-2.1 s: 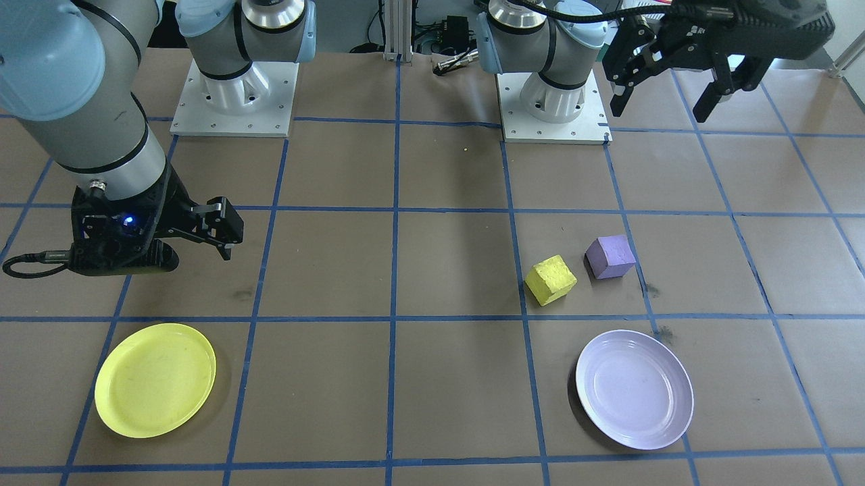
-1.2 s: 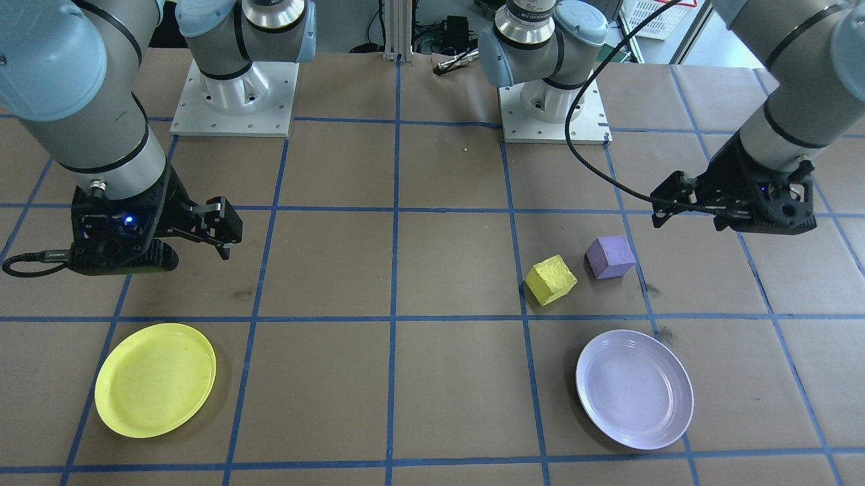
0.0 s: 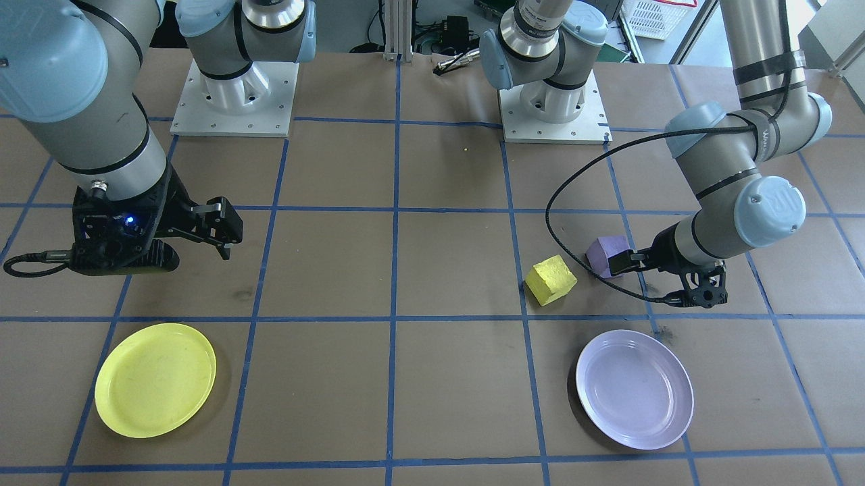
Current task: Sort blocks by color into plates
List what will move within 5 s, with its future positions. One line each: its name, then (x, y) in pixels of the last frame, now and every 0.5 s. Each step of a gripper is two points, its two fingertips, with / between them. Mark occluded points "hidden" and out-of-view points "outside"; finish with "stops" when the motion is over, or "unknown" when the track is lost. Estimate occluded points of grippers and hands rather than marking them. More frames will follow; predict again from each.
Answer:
purple block: (611, 257) (611, 257) (611, 257) (614, 253) (623, 253) (671, 314) (653, 345) (642, 367) (641, 377) (641, 388) (641, 393)
robot's left gripper: (660, 268)/(616, 272) (646, 263)/(604, 267) (623, 263)/(608, 263) (614, 259)/(606, 259) (640, 253)/(632, 253) (680, 321)/(668, 320) (654, 362)/(634, 360) (672, 372)/(626, 368) (682, 380)/(631, 375) (676, 351)/(619, 347) (613, 305)/(564, 318)

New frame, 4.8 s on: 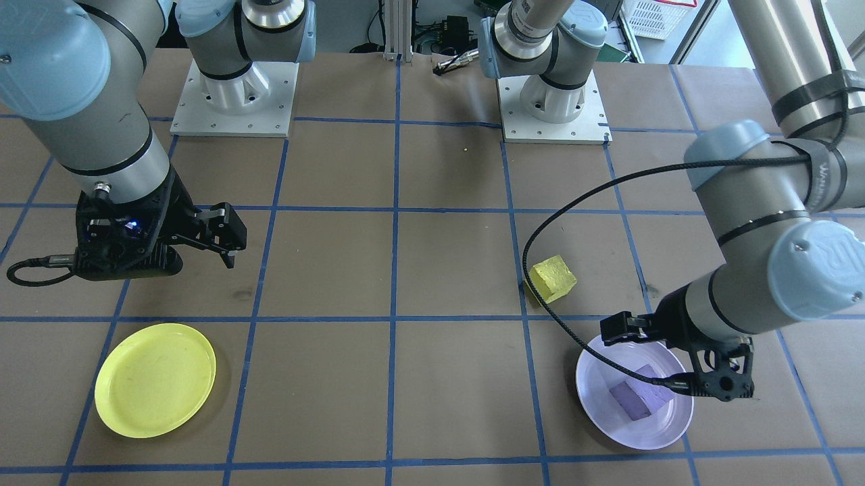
yellow block: (550, 279) (550, 279) (550, 279) (544, 278) (524, 273) (503, 268) (442, 256) (383, 245) (357, 242) (356, 250) (356, 258)
robot's left gripper: (639, 325)/(585, 331) (594, 292)/(550, 306) (581, 280)/(540, 296) (566, 284)/(541, 293) (553, 288)/(552, 288) (527, 273)/(527, 273) (441, 260)/(441, 260) (371, 243)/(371, 243) (366, 249)/(345, 247) (376, 263)/(328, 258) (373, 263)/(330, 259)

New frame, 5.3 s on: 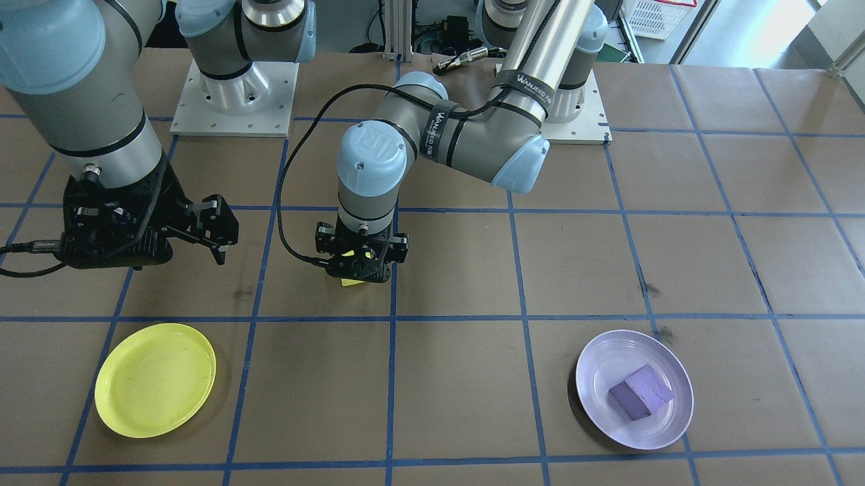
robot's left gripper: (383, 264)/(334, 258) (502, 262)/(446, 252) (614, 171)/(547, 169) (627, 137)/(554, 134) (629, 119)/(556, 116) (630, 115)/(556, 111) (650, 107)/(575, 108) (655, 113)/(579, 114) (654, 111)/(577, 109) (648, 112)/(571, 108) (643, 117)/(569, 116)
robot's right gripper: (220, 258)/(144, 263) (218, 262)/(144, 266) (242, 262)/(173, 269) (318, 255)/(256, 271) (343, 253)/(287, 271) (344, 251)/(292, 267) (375, 249)/(326, 268) (377, 250)/(331, 269) (378, 253)/(333, 270) (360, 265)/(358, 266) (360, 270)/(360, 270)

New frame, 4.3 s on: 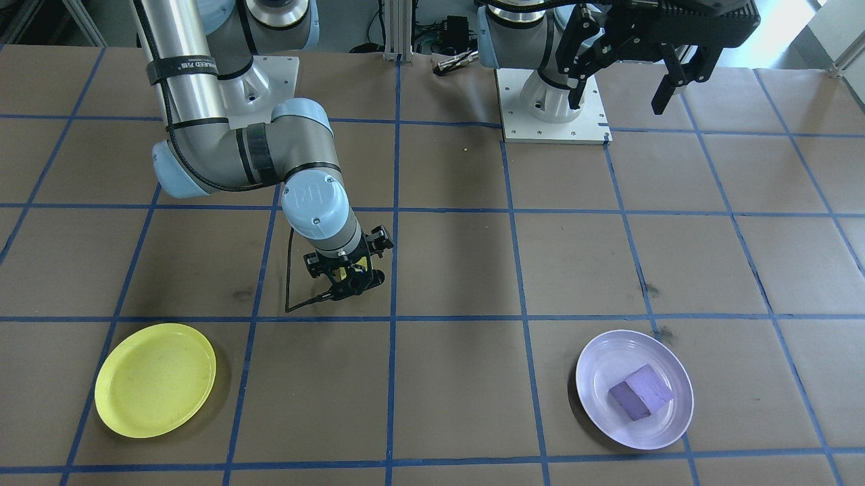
yellow block: (355, 262) hidden hidden (236, 321) (186, 344) (134, 373) (142, 380) (150, 387) stops
robot's left gripper: (654, 108)/(576, 104) (645, 121)/(570, 118) (643, 118)/(570, 118) (643, 131)/(571, 131) (664, 138)/(589, 141) (651, 130)/(578, 131) (645, 129)/(572, 128) (635, 130)/(563, 127) (636, 128)/(563, 126) stops
robot's right gripper: (370, 258)/(346, 267) (360, 268)/(360, 268) (357, 275)/(357, 275) (292, 303)/(292, 303) (198, 345)/(198, 345) (138, 379)/(138, 379) (164, 366)/(139, 372) (173, 368)/(112, 384) (154, 365)/(86, 381) (155, 307)/(83, 306) (159, 258)/(84, 254)

